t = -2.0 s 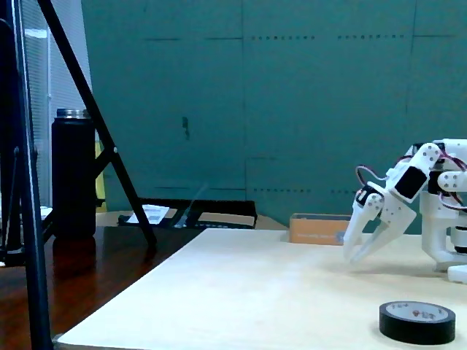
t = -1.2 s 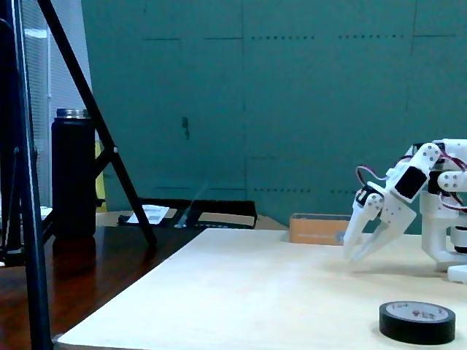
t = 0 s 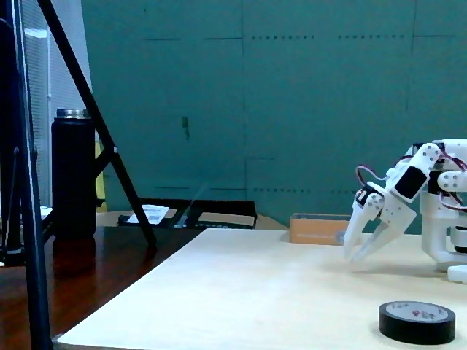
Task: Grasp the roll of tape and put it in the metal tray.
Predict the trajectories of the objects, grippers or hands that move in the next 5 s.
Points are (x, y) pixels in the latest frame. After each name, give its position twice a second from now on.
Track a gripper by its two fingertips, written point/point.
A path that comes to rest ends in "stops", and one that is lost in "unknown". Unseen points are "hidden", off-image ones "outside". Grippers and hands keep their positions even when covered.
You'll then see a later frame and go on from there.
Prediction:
white robot gripper: (346, 257)/(352, 262) (346, 257)/(352, 262) (346, 257)/(352, 262) (346, 257)/(352, 262) (345, 256)/(351, 261) (346, 226)/(351, 232) (359, 135)/(362, 142) (388, 157)/(392, 163) (419, 202)/(424, 207) (453, 252)/(457, 254) (457, 263)/(466, 265)

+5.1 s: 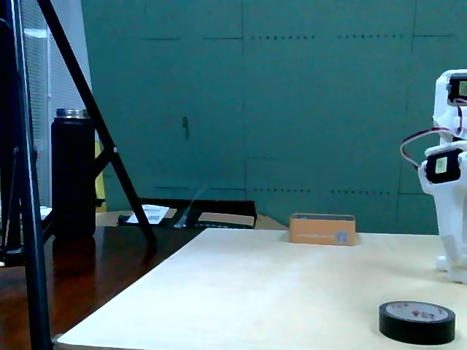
black tape roll: (417, 322) (417, 322) (411, 322) (406, 322) (408, 293) (411, 264) (386, 218) (341, 161) (313, 152) (295, 177) (301, 185)
white robot gripper: (457, 263)/(466, 265) (436, 320)/(464, 321) (424, 320)/(455, 320) (413, 320)/(446, 319) (418, 292)/(447, 292) (423, 264)/(449, 265) (397, 220)/(417, 225) (351, 166)/(362, 175) (322, 158)/(330, 168) (305, 182)/(313, 191) (309, 190)/(317, 199)

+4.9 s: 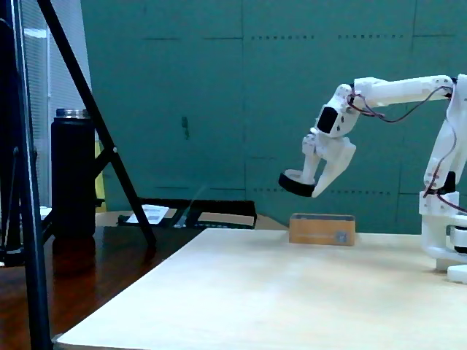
black tape roll: (298, 183) (315, 195) (327, 206) (325, 219) stops
white robot gripper: (306, 187)/(314, 197) (322, 198)/(328, 209) (333, 209)/(338, 218) (328, 211)/(338, 218) (325, 174)/(335, 180) (264, 122)/(275, 132) (248, 93)/(254, 100) (297, 104)/(302, 110) (351, 188)/(356, 192) (361, 241)/(366, 244) (358, 253)/(364, 256)

